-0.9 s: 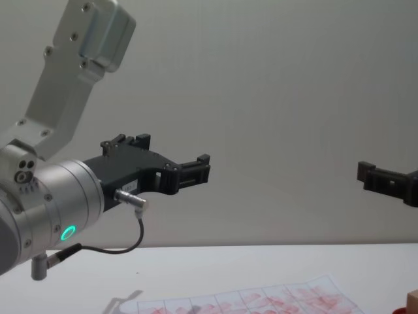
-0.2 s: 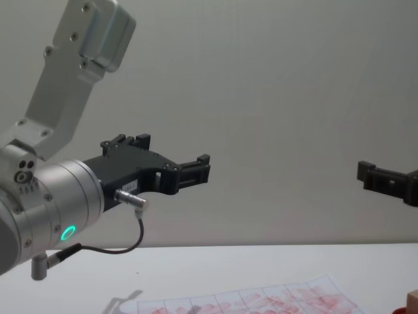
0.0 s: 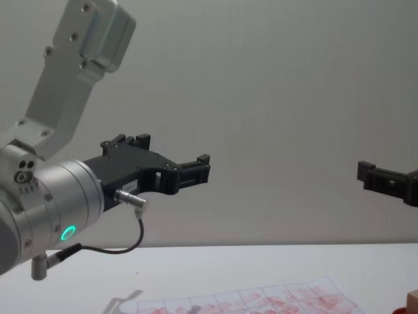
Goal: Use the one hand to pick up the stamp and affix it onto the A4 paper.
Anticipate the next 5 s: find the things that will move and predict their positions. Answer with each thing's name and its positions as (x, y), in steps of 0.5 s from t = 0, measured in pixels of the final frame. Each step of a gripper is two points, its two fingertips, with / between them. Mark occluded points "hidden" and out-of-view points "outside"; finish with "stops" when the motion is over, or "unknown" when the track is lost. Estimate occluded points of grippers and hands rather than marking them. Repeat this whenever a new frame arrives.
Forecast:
wooden stamp: (417, 304) (417, 304) (417, 304) (417, 304) (417, 304) (417, 304) (417, 304) (416, 304) (414, 293) (390, 258) (354, 243)
right gripper: (362, 171)/(417, 157) (362, 172)/(417, 158) (389, 201)/(417, 186) (399, 243)/(417, 227) (408, 285)/(417, 267) (401, 304)/(417, 286) (400, 310)/(417, 293) (408, 310)/(417, 299) (408, 296)/(417, 291) (381, 256)/(399, 251) (346, 240)/(365, 235)

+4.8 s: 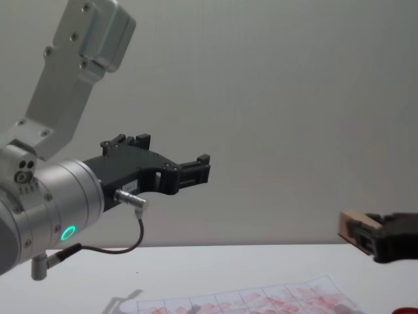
wooden stamp: (360, 232) (346, 259) (332, 287) (317, 313) (315, 313) (326, 290) (354, 258) (397, 274) (417, 290) hidden hidden
right gripper: (351, 228)/(370, 223) (338, 257)/(357, 253) (326, 285)/(344, 284) (313, 313)/(332, 313) (310, 313)/(328, 313) (319, 289)/(337, 285) (345, 255)/(363, 247) (393, 273)/(402, 266) (417, 291)/(417, 285) outside (417, 306)/(417, 294)

